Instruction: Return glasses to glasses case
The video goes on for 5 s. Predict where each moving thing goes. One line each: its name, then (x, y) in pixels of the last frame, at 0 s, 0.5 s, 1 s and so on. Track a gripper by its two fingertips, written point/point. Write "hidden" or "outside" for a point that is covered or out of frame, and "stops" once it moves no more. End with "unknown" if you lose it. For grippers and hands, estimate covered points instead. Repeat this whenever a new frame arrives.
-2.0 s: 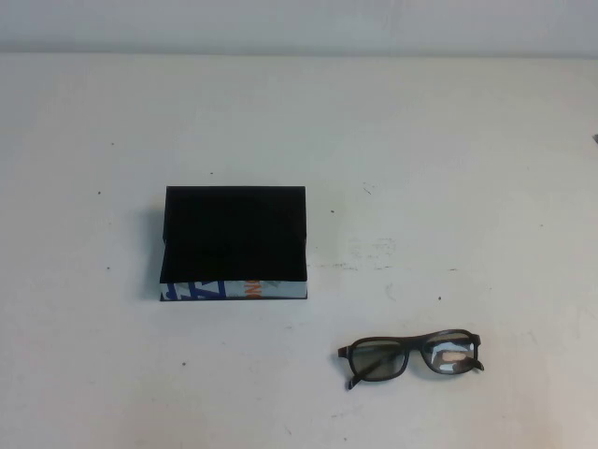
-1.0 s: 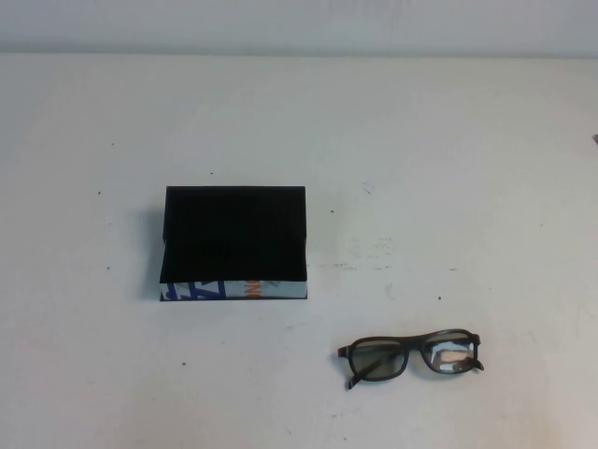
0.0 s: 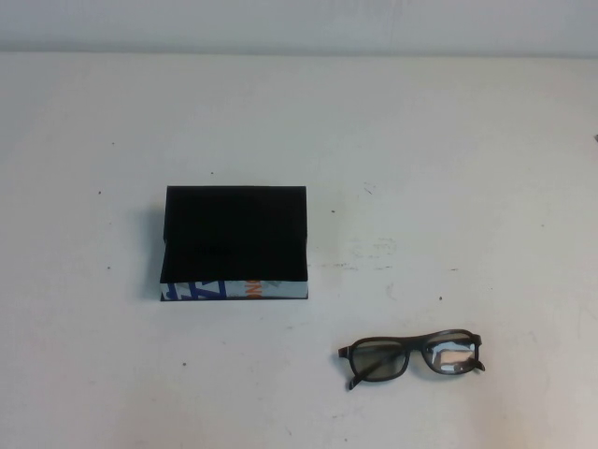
robot's right gripper: outside (596, 356)/(596, 356) (522, 327)/(522, 327) (445, 350)/(446, 347) (447, 368)/(440, 333) (418, 346)/(411, 314) (416, 364)/(407, 333) (418, 364)/(409, 333) (419, 369)/(410, 340) (415, 354)/(411, 341) (420, 358)/(416, 346)

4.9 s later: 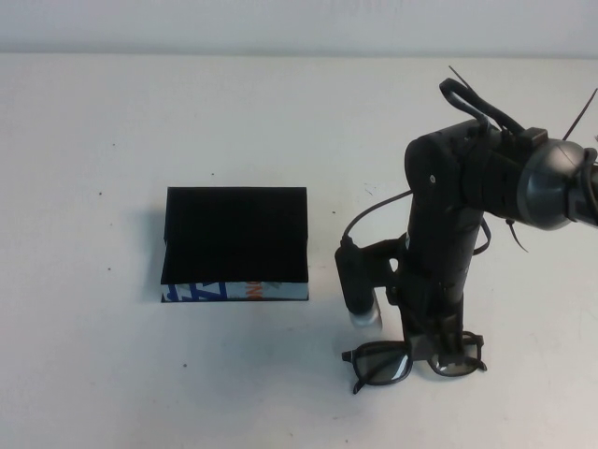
dark-framed glasses: (414, 360) (415, 356) (356, 307) (301, 275) (274, 274) (247, 274) (236, 274) stops
robot's right gripper: (419, 358)/(415, 346) (421, 363)/(417, 353) (384, 313)/(383, 311) (257, 251)/(257, 249) (237, 260)/(237, 258) (238, 255)/(238, 253) (241, 264)/(241, 262) (241, 265)/(241, 263) (241, 271)/(241, 269) (238, 278)/(238, 265) (243, 247)/(245, 231)

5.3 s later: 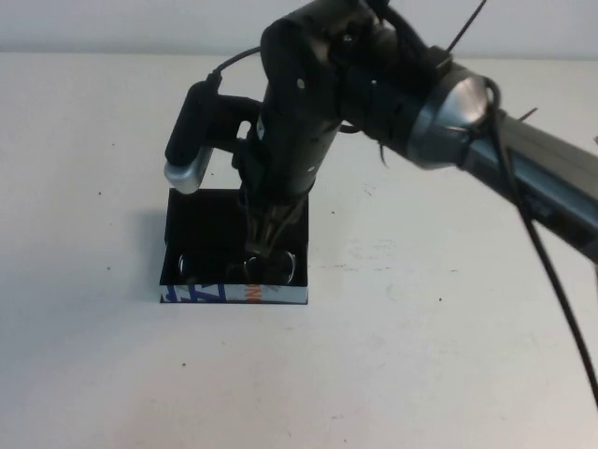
robot's left gripper: outside outside outside outside (140, 406)/(140, 406) (174, 347)/(174, 347) (173, 308)/(173, 308) (229, 317)/(229, 317) (248, 324)/(248, 324) (241, 323)/(241, 323) (241, 321)/(241, 321)
robot's right gripper: (263, 219)/(266, 209) (277, 204)/(277, 203) (264, 206)/(264, 206) (263, 206)/(263, 206) (264, 206)/(264, 206) (265, 205)/(265, 205) (272, 200)/(272, 200) (269, 175)/(269, 175) (276, 169)/(276, 168) (266, 160)/(266, 159) (265, 150)/(266, 150)

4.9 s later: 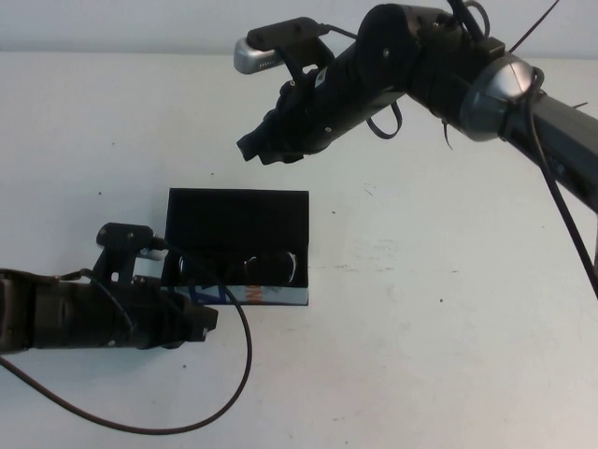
black glasses case with printed side: (235, 247) (238, 255) (238, 255) (238, 257) (238, 259) (238, 256) (237, 253) (238, 262) (238, 260) (238, 256) (234, 252)
robot's right gripper: (268, 153)/(268, 153) (252, 157)/(252, 157) (255, 186)/(255, 186) (248, 165)/(248, 165) (252, 193)/(252, 192) (247, 187)/(247, 187) (248, 174)/(248, 174) (274, 205)/(274, 205) (299, 176)/(299, 176) (342, 181)/(343, 181) (317, 207)/(317, 207)

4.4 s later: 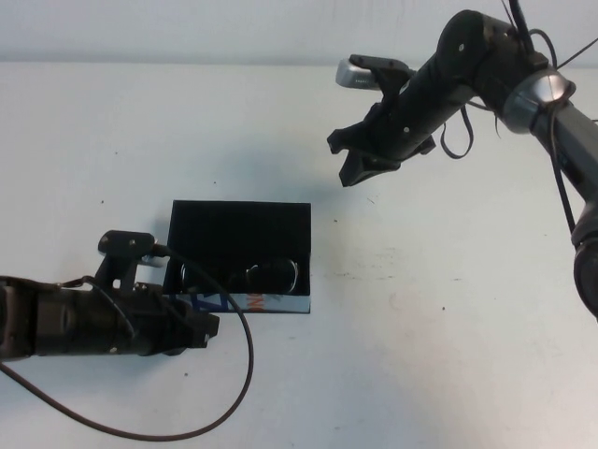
black glasses case with printed side: (238, 256) (235, 253) (232, 250) (229, 251) (229, 269) stops
robot's left gripper: (241, 319)/(241, 319) (241, 319)/(241, 319) (241, 319)/(241, 319) (241, 319)/(241, 319) (242, 319)/(242, 319) (233, 333)/(233, 333) (149, 283)/(149, 283) outside outside outside outside
robot's right gripper: (348, 173)/(348, 173) (325, 207)/(325, 207) (305, 204)/(305, 204) (286, 218)/(286, 218) (287, 256)/(287, 256) (294, 283)/(294, 282) (339, 201)/(339, 201) (514, 334)/(514, 334) outside outside outside

